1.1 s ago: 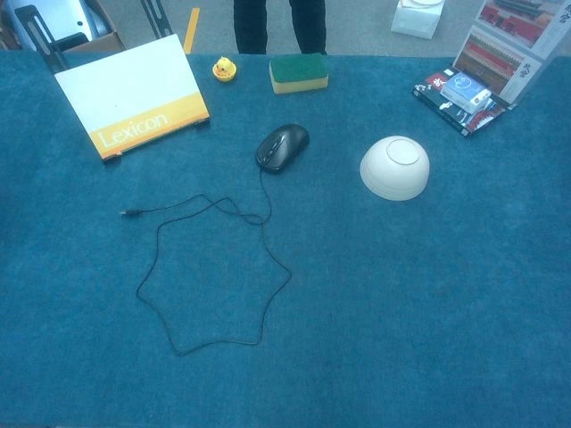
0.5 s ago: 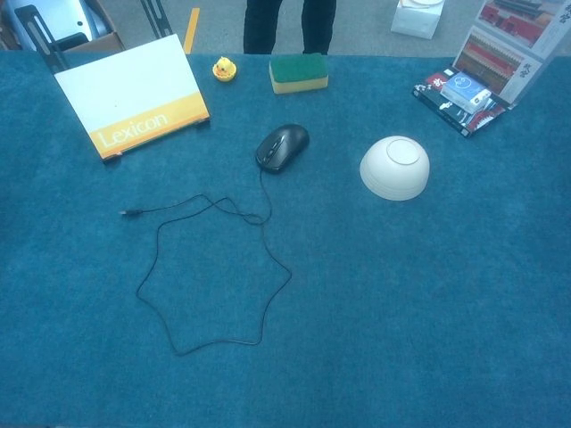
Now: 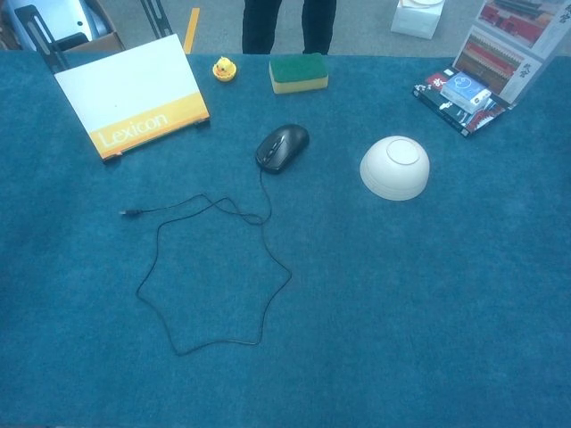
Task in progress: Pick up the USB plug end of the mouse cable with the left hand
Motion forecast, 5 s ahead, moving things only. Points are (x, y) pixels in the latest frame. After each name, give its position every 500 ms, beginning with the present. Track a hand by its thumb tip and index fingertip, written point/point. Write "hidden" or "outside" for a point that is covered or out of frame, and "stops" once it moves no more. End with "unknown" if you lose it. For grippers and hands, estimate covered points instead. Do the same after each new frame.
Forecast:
left robot hand: outside (67, 185)/(81, 146) (91, 196)/(106, 161) (110, 206)/(122, 178) (116, 212)/(125, 187) (120, 215)/(127, 191) (126, 216)/(132, 194) (129, 219)/(132, 201) (133, 218)/(135, 201) (133, 218)/(132, 205) (133, 218)/(131, 207)

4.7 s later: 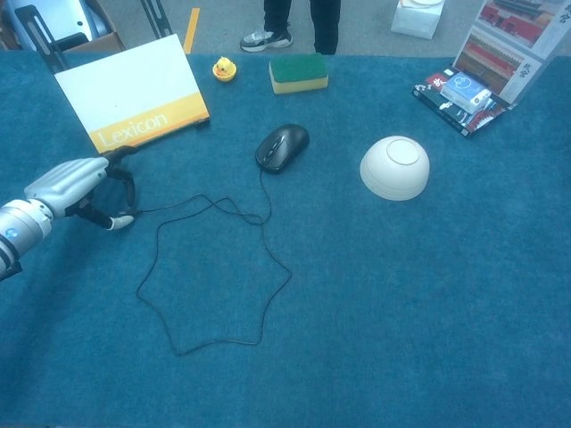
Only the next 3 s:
black USB plug: (131, 212) (131, 212) (131, 209) (131, 202) (134, 175) (142, 153) (148, 153)
left robot hand: (133, 218)/(131, 206) (133, 218)/(130, 208) (133, 214)/(129, 206) (133, 207)/(128, 199) (136, 182)/(130, 170) (150, 163)/(141, 146) (160, 166)/(148, 144)

